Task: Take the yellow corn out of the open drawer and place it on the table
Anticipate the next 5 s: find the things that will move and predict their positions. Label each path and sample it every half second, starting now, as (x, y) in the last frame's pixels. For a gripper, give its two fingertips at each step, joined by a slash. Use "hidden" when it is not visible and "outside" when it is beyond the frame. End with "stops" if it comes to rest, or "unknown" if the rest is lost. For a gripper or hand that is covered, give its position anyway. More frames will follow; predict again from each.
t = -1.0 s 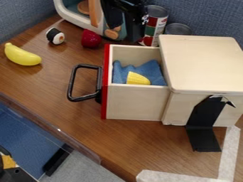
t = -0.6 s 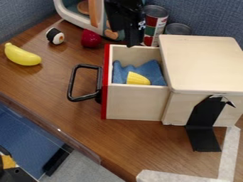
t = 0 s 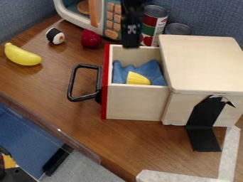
yellow toy corn: (138, 79) (138, 79) (138, 79) (138, 79) (138, 79) (138, 78) (137, 69) (137, 60) (129, 43) (116, 26) (108, 34)
black robot gripper: (131, 48)/(129, 29) (137, 71)/(141, 50) (141, 76)/(144, 55) (141, 77)/(143, 56) (138, 89)/(140, 67) (136, 91)/(138, 71) (138, 80)/(138, 63) (139, 69)/(137, 55) (133, 50)/(128, 40) (122, 32)/(115, 24) (113, 40)/(107, 31)

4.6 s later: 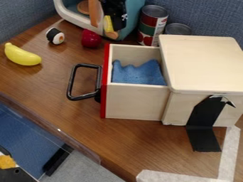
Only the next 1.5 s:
yellow toy corn: (114, 24) (106, 36) (99, 49) (94, 60)
black robot gripper: (119, 29)/(112, 21) (111, 42)/(106, 33) (104, 55)/(100, 46) (98, 65)/(95, 56)

